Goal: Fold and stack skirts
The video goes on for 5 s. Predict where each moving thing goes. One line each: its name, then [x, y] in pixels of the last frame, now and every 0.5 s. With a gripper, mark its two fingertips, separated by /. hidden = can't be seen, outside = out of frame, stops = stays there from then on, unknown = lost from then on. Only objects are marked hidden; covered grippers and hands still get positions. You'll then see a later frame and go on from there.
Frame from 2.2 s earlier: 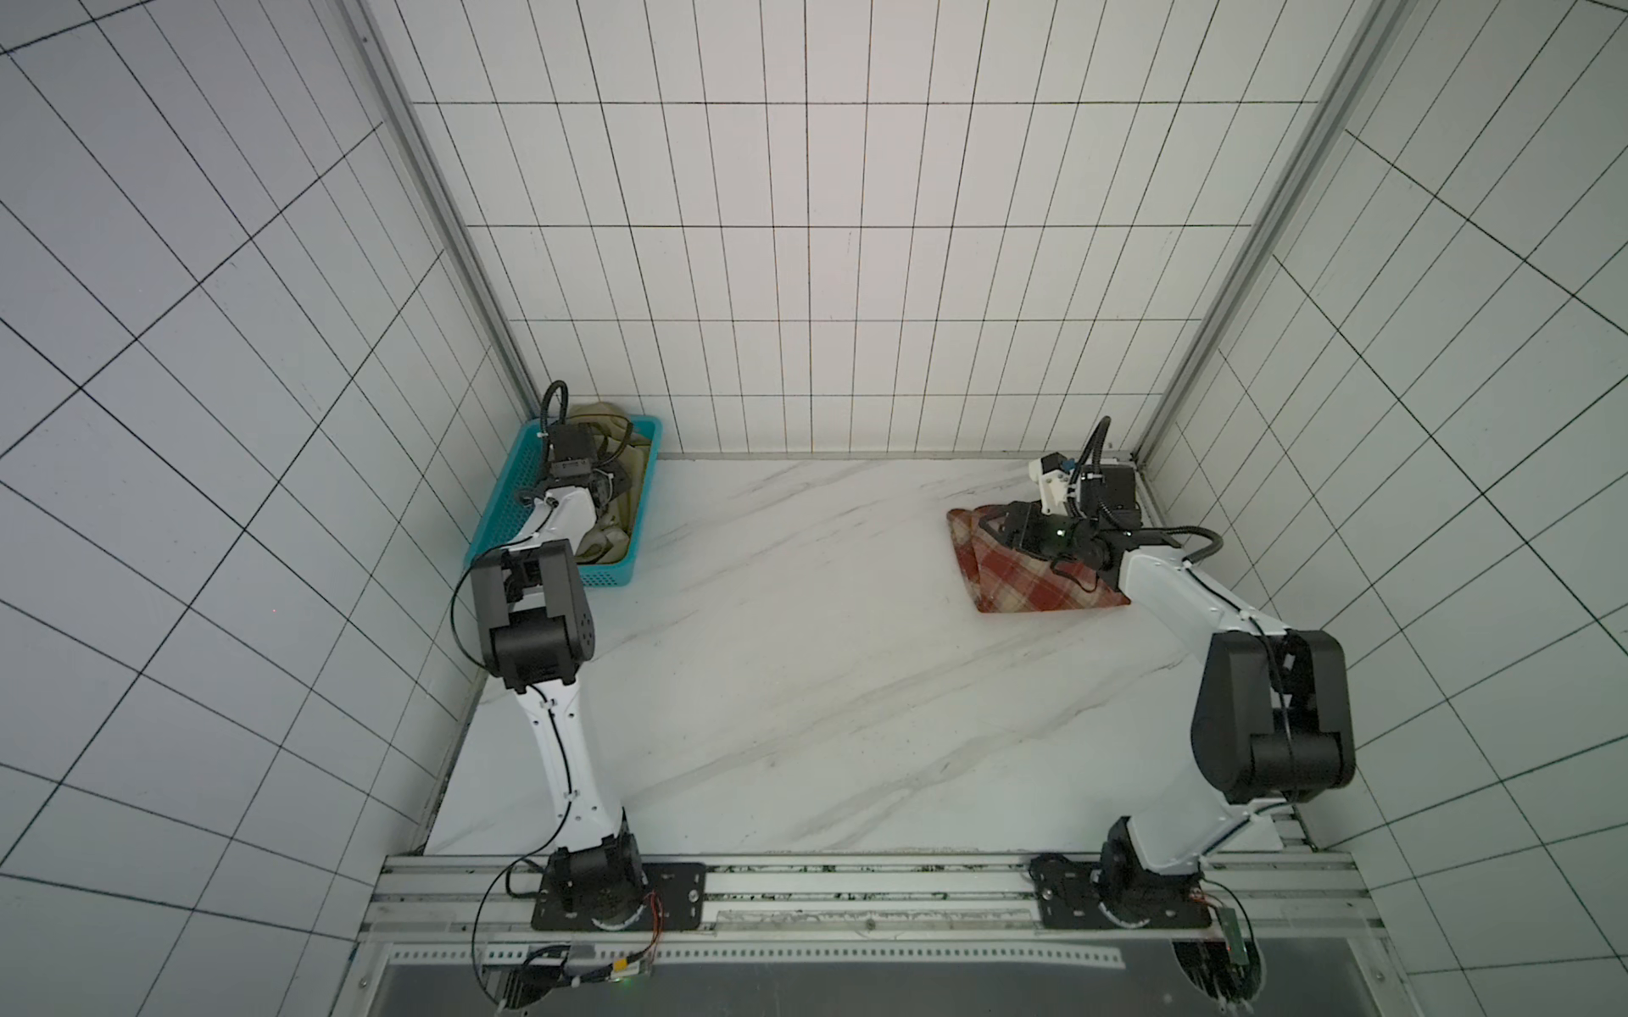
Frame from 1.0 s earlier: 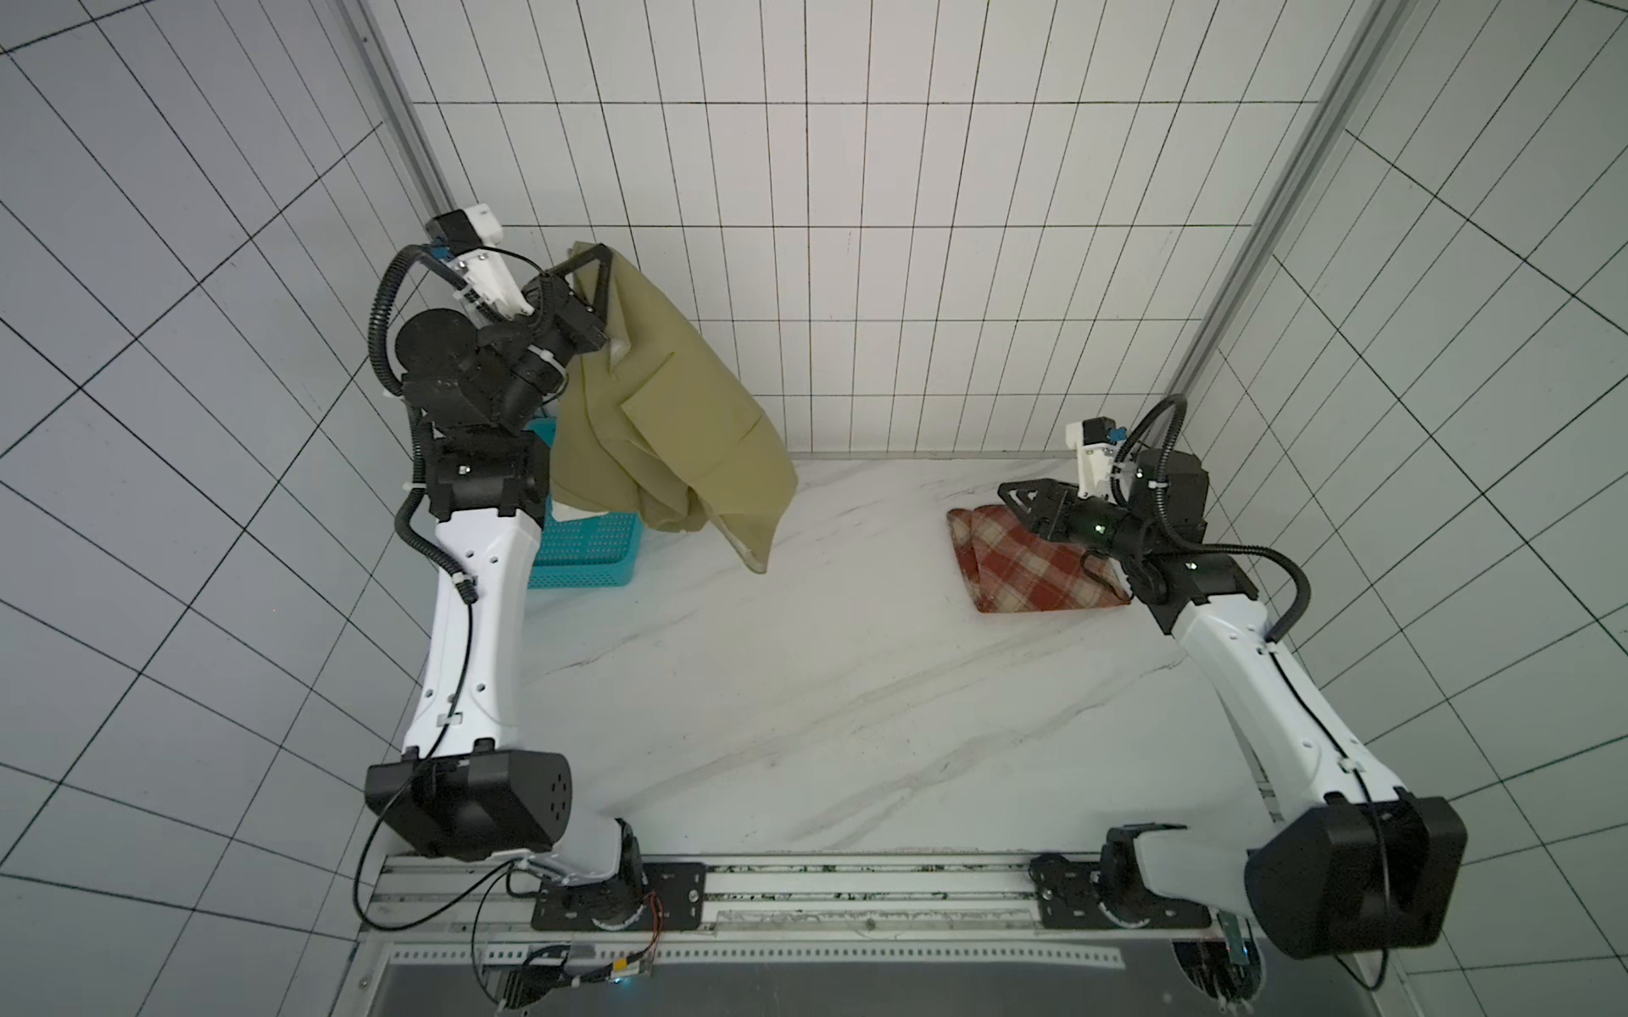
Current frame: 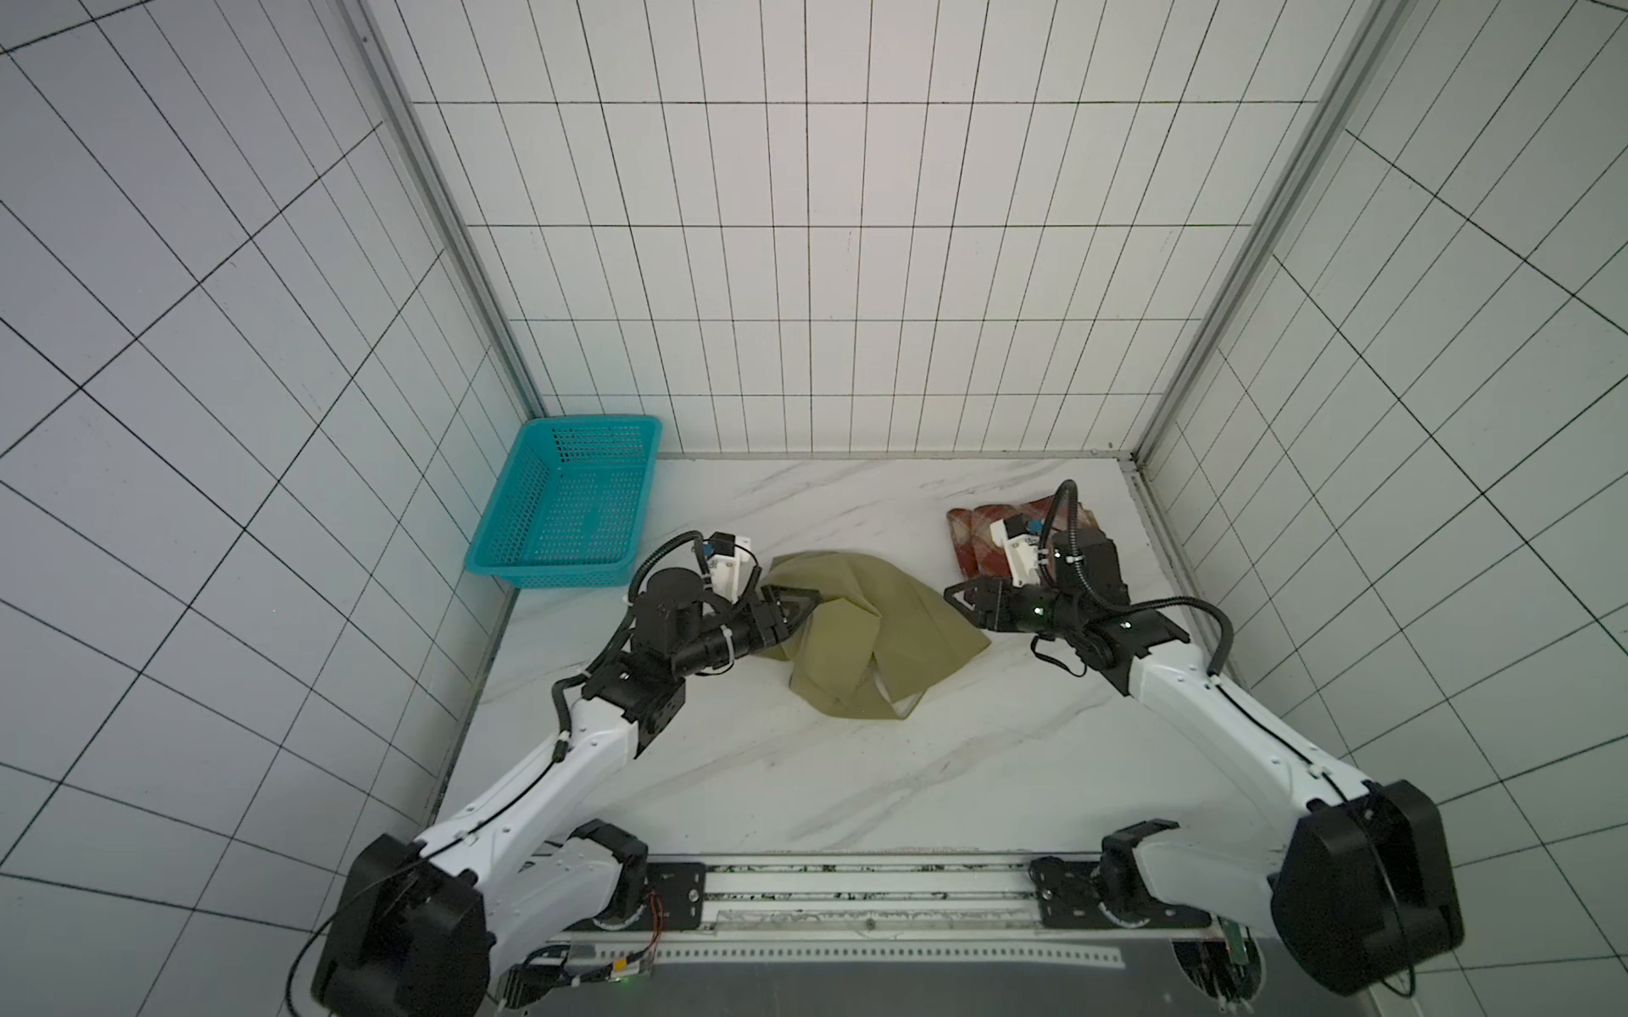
olive green skirt: [865, 628] [845, 633] [852, 631] [839, 607] [833, 596] [829, 600] stops
robot's left gripper: [799, 605]/[817, 595] [734, 631]/[759, 608] [755, 642]/[764, 635] [790, 680]/[790, 679] [822, 643]/[848, 637] [753, 644]/[778, 631] [713, 677]/[737, 654] [711, 672]/[735, 649] [708, 671]/[732, 648] [712, 650]/[734, 628] [747, 675]/[768, 657]
robot's right gripper: [943, 594]/[963, 595] [856, 633]/[883, 626] [845, 623]/[865, 617] [817, 582]/[838, 574] [892, 549]/[921, 543] [839, 672]/[867, 654] [825, 719]/[853, 693] [812, 705]/[839, 676] [809, 687]/[812, 684] [803, 637]/[805, 634] [805, 566]/[808, 565]

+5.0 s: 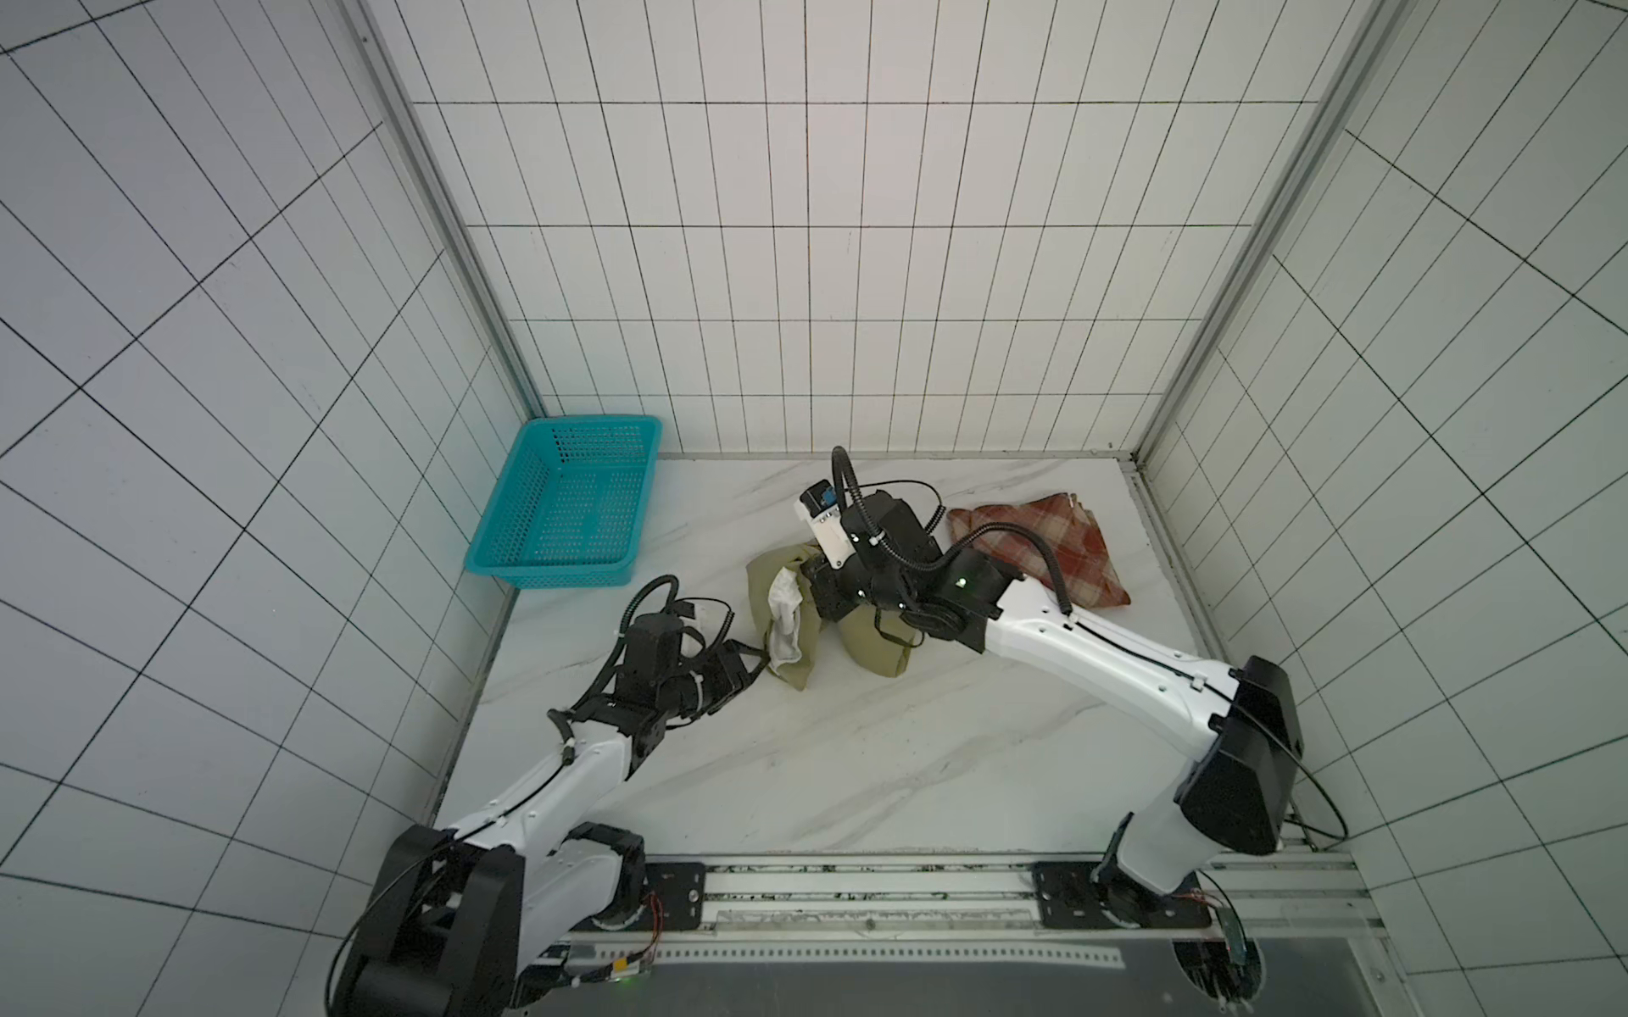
olive green skirt: [834, 610] [840, 586] [846, 582] [851, 582] [848, 592] [844, 602] [844, 605] [847, 599] [853, 615] stops
robot's left gripper: [747, 675]/[768, 657] [758, 671]/[781, 653] [756, 619]/[777, 602] [759, 611]/[767, 604] [710, 533]/[710, 533] [710, 559]/[711, 558] [705, 554]/[706, 553] [709, 538]/[710, 538] [703, 537]/[704, 536] [755, 556]/[756, 555] [770, 590]/[771, 590]
robot's right gripper: [805, 566]/[808, 564] [805, 528]/[808, 527] [810, 527]/[812, 525] [829, 510]/[832, 509] [881, 537]/[884, 536] [923, 609]/[925, 608] [921, 592]/[924, 591] [929, 590]/[932, 589] [923, 548]/[926, 547] [930, 589]/[933, 588] [901, 605]/[929, 600]

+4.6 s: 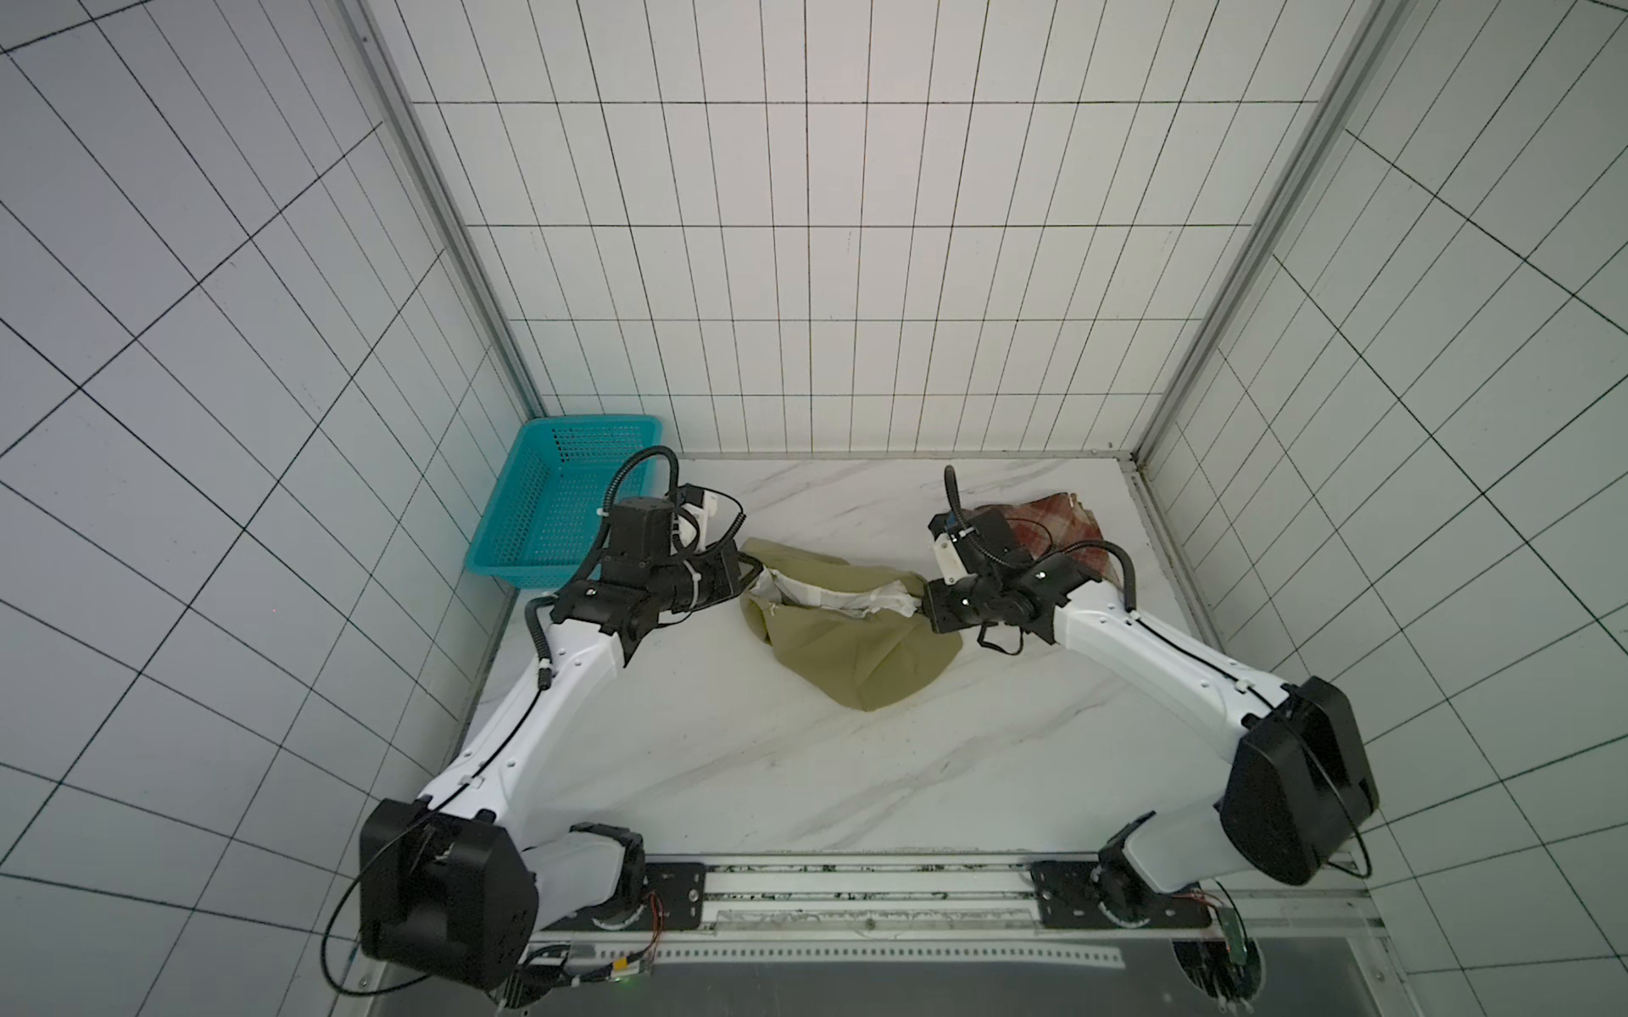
olive green skirt: [852, 625] [855, 628] [853, 627] [845, 625] [844, 625] [849, 581] [844, 548] [832, 539] [825, 547] [825, 566] [831, 584]
robot's left gripper: [761, 567]/[761, 566] [771, 591]/[772, 591] [768, 583]/[769, 583] [760, 578]/[761, 577] [760, 570]/[761, 569] [726, 501]/[726, 501] [716, 520]/[716, 520] [707, 450]/[708, 450] [694, 457]/[694, 457] [709, 402]/[709, 401] [729, 483]/[730, 482]
robot's right gripper: [924, 608]/[934, 606] [899, 604]/[927, 599] [897, 597]/[932, 591] [897, 598]/[925, 594] [894, 603]/[913, 600] [922, 495]/[925, 494] [927, 548]/[930, 547] [957, 458]/[959, 457] [966, 469]/[968, 468] [930, 423]/[932, 423] [953, 496]/[955, 496]

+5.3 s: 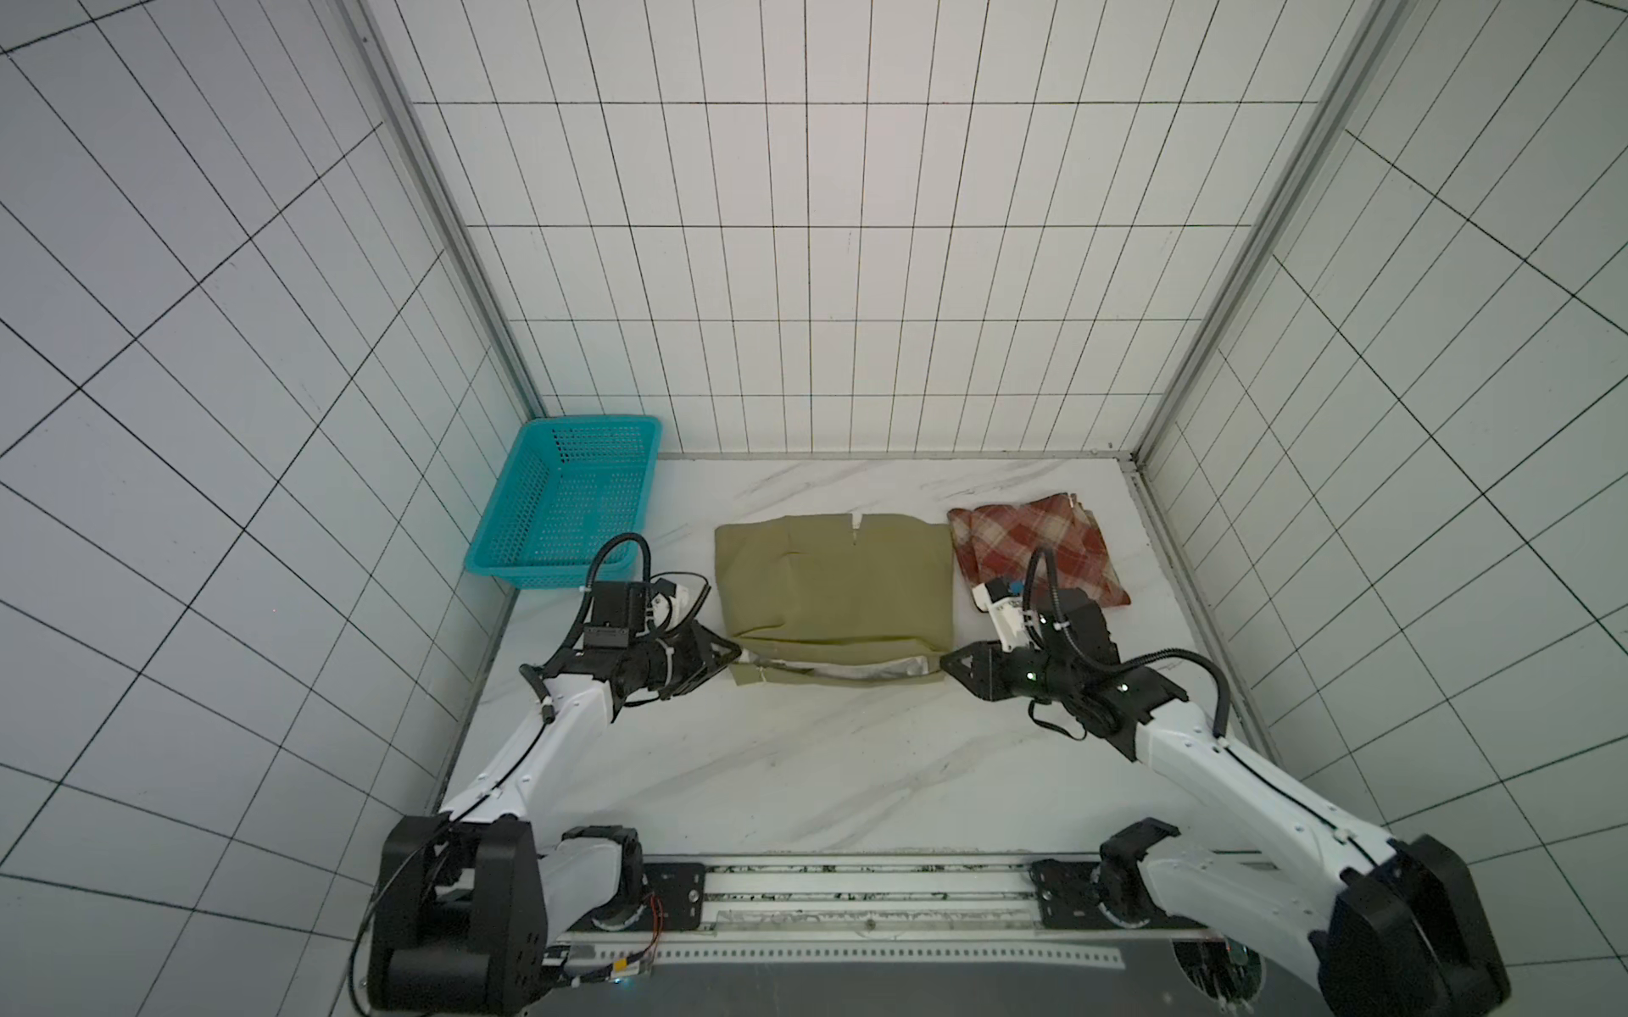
olive green skirt: [834, 595] [830, 608] [826, 620] [822, 633] [822, 633] [823, 631] [829, 609] [829, 549] [817, 564] [819, 454] [829, 607]
robot's left gripper: [729, 658]/[738, 650] [709, 709]/[732, 690] [708, 739]/[726, 721] [719, 736]/[727, 728] [724, 731]/[726, 730] [726, 730]/[727, 729] [729, 637]/[730, 637] [677, 468]/[677, 468] [683, 439]/[683, 438] [684, 417]/[684, 416] [731, 693]/[732, 693]
robot's right gripper: [942, 659]/[954, 658] [944, 668]/[972, 670] [926, 698]/[952, 702] [917, 713]/[942, 720] [916, 729]/[940, 736] [905, 731]/[921, 737] [923, 655]/[925, 656] [967, 499]/[968, 499] [952, 461]/[954, 461] [953, 427]/[954, 427] [942, 667]/[945, 668]

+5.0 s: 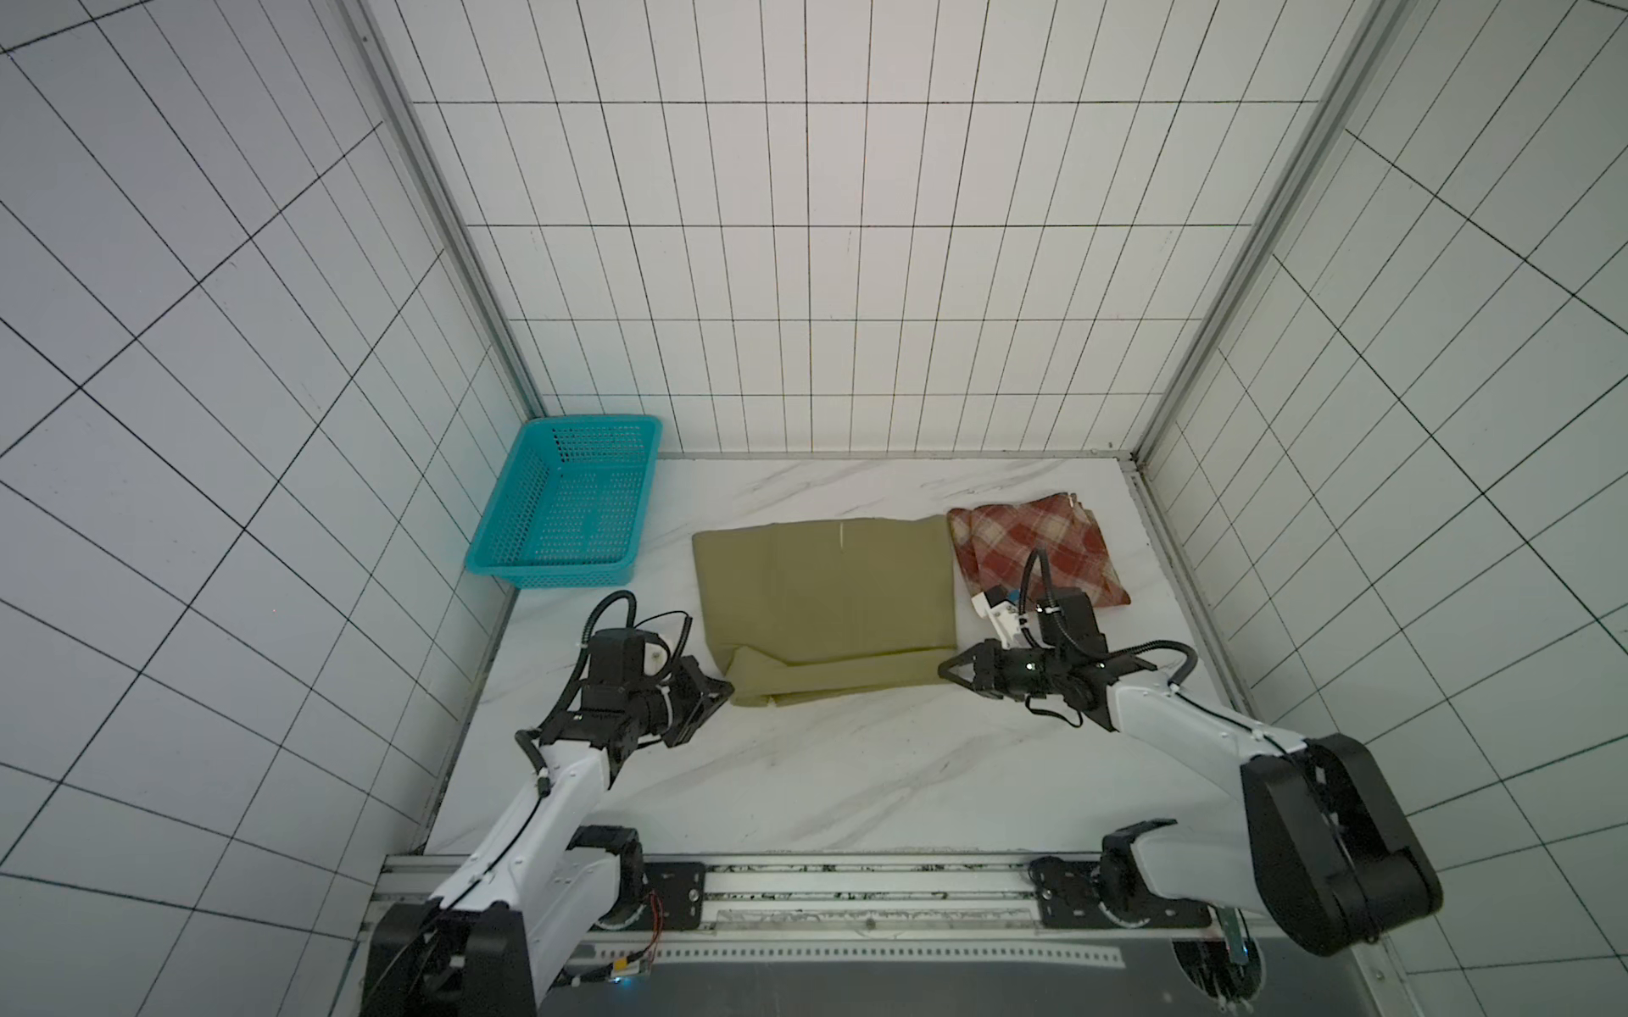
olive green skirt: [829, 605] [827, 628] [827, 628] [827, 628] [825, 637] stops
robot's left gripper: [730, 688]/[731, 688] [729, 686]/[741, 670] [753, 676]/[764, 666] [766, 707]/[777, 699] [792, 735]/[804, 728] [785, 667]/[798, 661] [775, 710]/[787, 704] [804, 728]/[816, 722] [738, 649]/[753, 634] [671, 662]/[684, 639] [647, 661]/[657, 638]
robot's right gripper: [942, 668]/[943, 668] [949, 650]/[969, 656] [946, 647]/[951, 650] [928, 615]/[932, 616] [913, 572]/[916, 572] [916, 536]/[921, 537] [897, 593]/[900, 594] [876, 575]/[878, 576] [894, 546]/[901, 546] [869, 640]/[881, 637] [846, 735]/[857, 729]

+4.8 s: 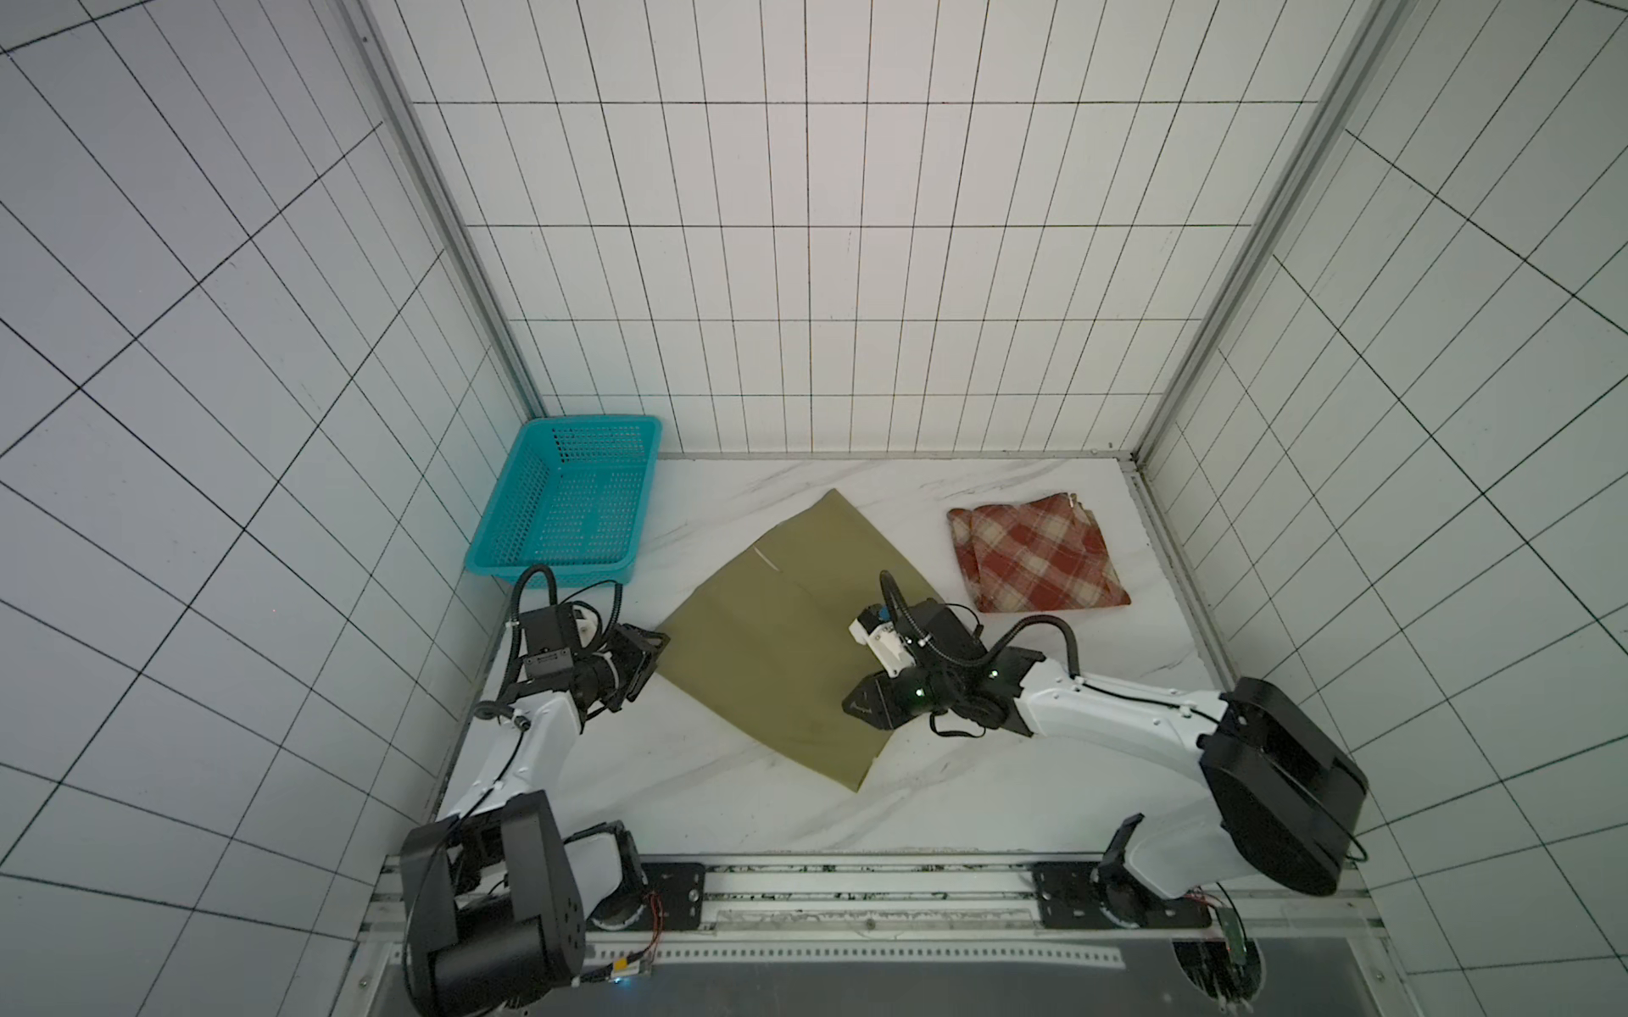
robot's right gripper: [844, 707]/[856, 701] [844, 738]/[855, 733] [841, 739]/[852, 734] [841, 746]/[852, 741] [841, 749]/[852, 744] [845, 753]/[856, 749] [846, 746]/[864, 737] [831, 751]/[852, 728] [832, 790]/[853, 761] stops

